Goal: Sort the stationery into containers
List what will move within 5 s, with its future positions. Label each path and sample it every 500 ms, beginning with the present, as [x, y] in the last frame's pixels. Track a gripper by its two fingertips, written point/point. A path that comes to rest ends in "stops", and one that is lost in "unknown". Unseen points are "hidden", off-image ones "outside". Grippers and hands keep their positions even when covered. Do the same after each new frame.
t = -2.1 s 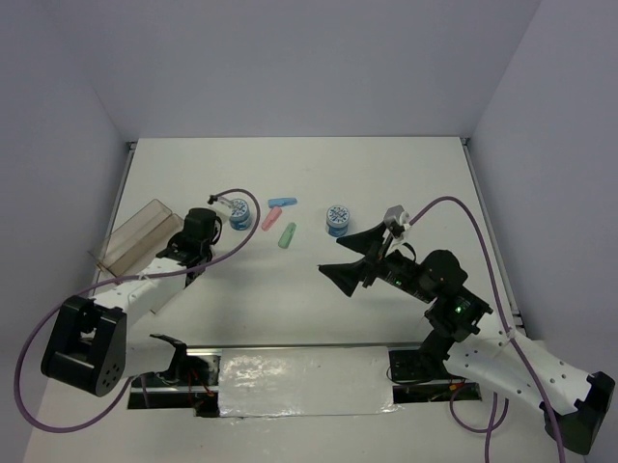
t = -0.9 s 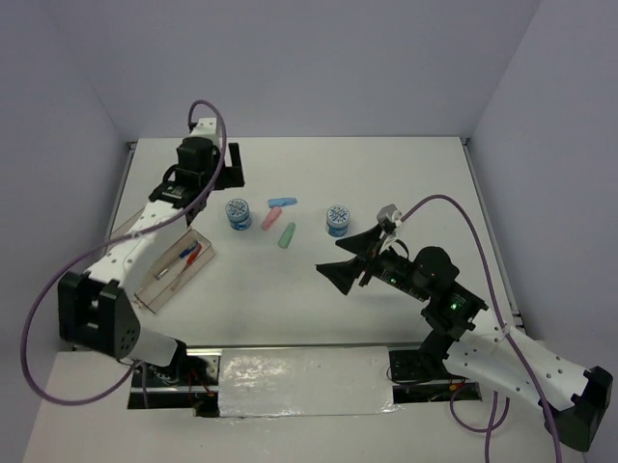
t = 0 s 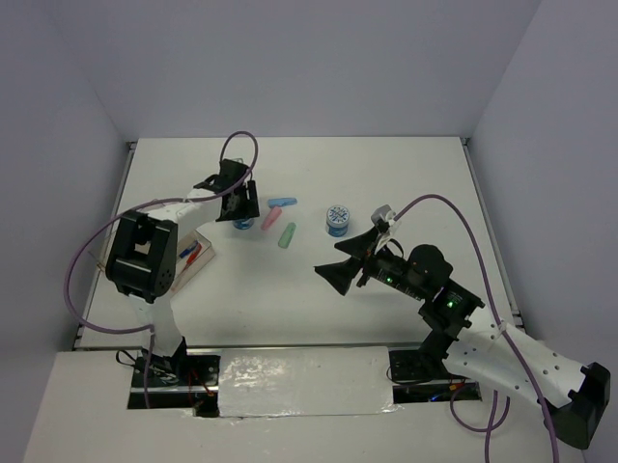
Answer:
blue round jar with patterned lid: [242, 216] [242, 208] [156, 191] [144, 208] [145, 215] [148, 217] stops
blue round jar with patterned lid: [337, 220] [337, 220] [337, 220] [337, 220] [337, 220] [337, 220] [337, 220] [337, 220] [337, 220] [335, 221] [324, 219]
robot's left gripper: [229, 217]/[253, 214] [231, 209]/[253, 207] [148, 193]/[170, 180] [133, 220]/[153, 205] [133, 221]/[152, 205] [132, 225]/[155, 205] [145, 211]/[171, 192] [273, 191]/[303, 192] [332, 195]/[359, 205] [327, 205]/[351, 216] [322, 211]/[343, 221]
robot's right gripper: [316, 266]/[335, 244] [316, 268]/[335, 246] [317, 269]/[336, 247] [318, 271]/[336, 247] [315, 272]/[334, 249] [314, 274]/[332, 250] [319, 267]/[340, 246] [390, 231]/[422, 229] [405, 240]/[438, 238] [398, 244]/[430, 239] [395, 246]/[428, 239]

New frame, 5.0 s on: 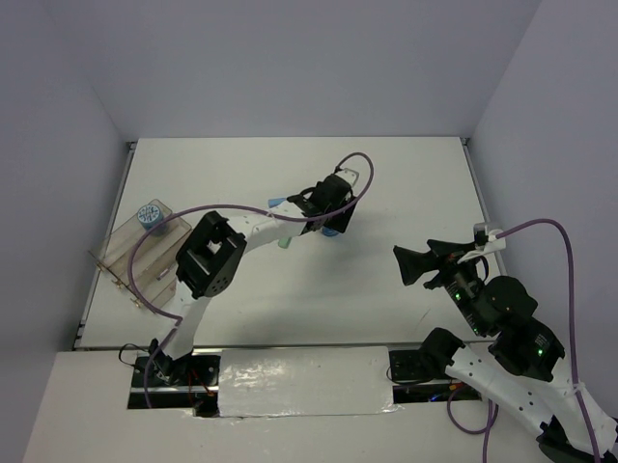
blue round jar with patterned lid: [331, 222] [200, 185] [126, 230] [125, 233] [125, 234] [124, 242] stops
green mini highlighter: [287, 235] [287, 235] [287, 235] [287, 235] [287, 235] [287, 235] [287, 235] [287, 235] [285, 234] [273, 229] hidden
robot's left gripper: [322, 211]/[343, 220] [148, 196]/[167, 179] [105, 240]/[119, 218] [107, 242]/[121, 221] [108, 243]/[121, 222] [108, 243]/[126, 217] [270, 197]/[299, 199] [276, 228]/[300, 233] [283, 235]/[291, 237] [262, 214]/[269, 215] [166, 204]/[174, 205]
robot's right gripper: [395, 246]/[428, 239] [387, 248]/[418, 239] [362, 252]/[391, 239] [347, 253]/[376, 239] [343, 254]/[370, 238] [343, 254]/[370, 238] [354, 243]/[385, 237] [357, 247]/[387, 239] [351, 249]/[381, 239] stops

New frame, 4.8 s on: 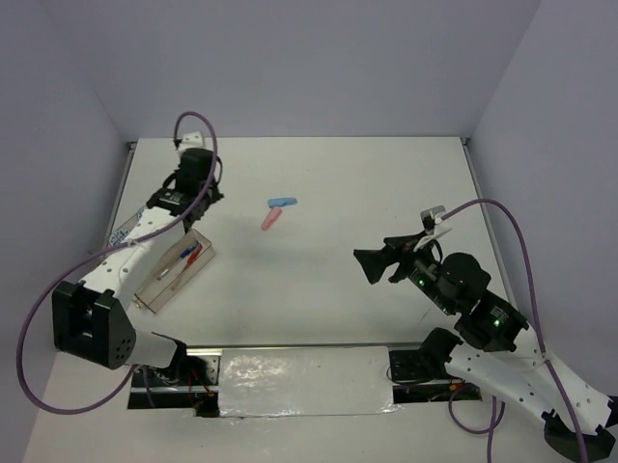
pink mini highlighter: [271, 218] [271, 218] [271, 218] [271, 218] [271, 218] [271, 218] [271, 218] [271, 218] [271, 218] [253, 234] hidden
robot's left gripper: [203, 190]/[211, 188] [161, 230]/[169, 232] [152, 232]/[160, 233] [137, 231]/[170, 235] [139, 190]/[175, 184] [183, 196]/[214, 191] [229, 192]/[259, 194] [260, 191]/[285, 198] [263, 212]/[280, 218] [251, 229]/[257, 231] [173, 211]/[180, 214]
robot's right gripper: [355, 250]/[384, 238] [352, 254]/[380, 240] [354, 258]/[381, 241] [353, 258]/[380, 242] [332, 228]/[363, 214] [335, 218]/[367, 202] [334, 218]/[365, 204] [345, 231]/[375, 218] [341, 237]/[370, 223] stops

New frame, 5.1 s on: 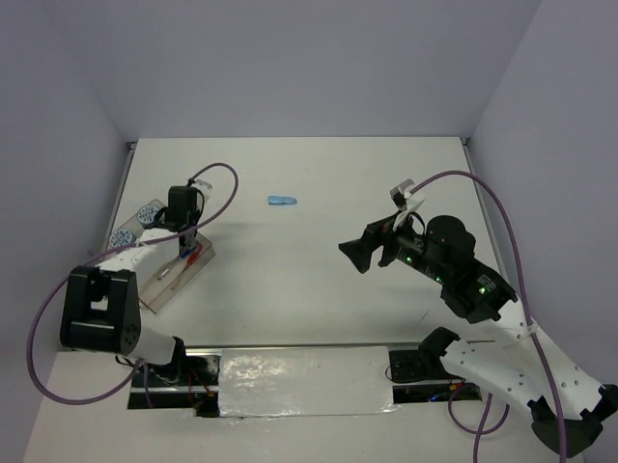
robot's left gripper: [169, 225]/[176, 228] [154, 223]/[161, 225] [135, 215]/[168, 221] [199, 157]/[229, 155] [228, 187]/[252, 167] [261, 208]/[279, 188] [261, 212]/[277, 195] [263, 209]/[276, 199] [253, 208]/[278, 198] [261, 172]/[286, 183] [274, 199]/[291, 215]

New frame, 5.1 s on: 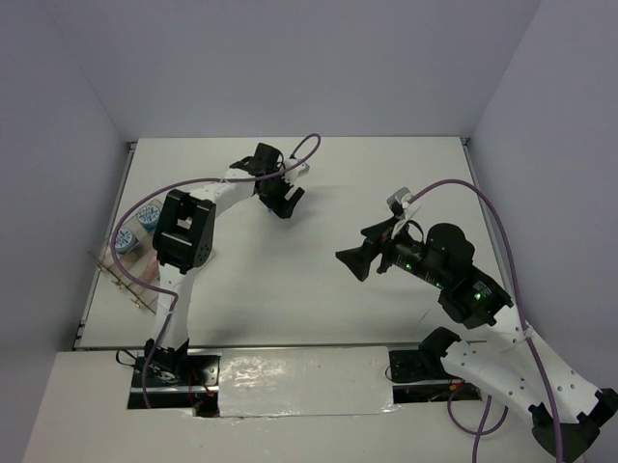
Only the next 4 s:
blue mini highlighter: [280, 205] [270, 211] hidden hidden hidden hidden hidden [179, 245] [179, 245]
robot's left gripper: [274, 200]/[290, 216] [274, 208]/[277, 211] [189, 181]/[196, 185] [166, 217]/[172, 222] [167, 233]/[173, 237] [152, 223]/[177, 242] [146, 153]/[183, 167] [102, 202]/[147, 195] [108, 278]/[148, 265]
robot's right gripper: [337, 252]/[361, 230] [337, 252]/[361, 230] [336, 254]/[359, 231] [340, 257]/[361, 232] [339, 258]/[361, 233] [339, 258]/[361, 233] [341, 251]/[366, 229] [421, 211]/[461, 206] [451, 244]/[491, 236]

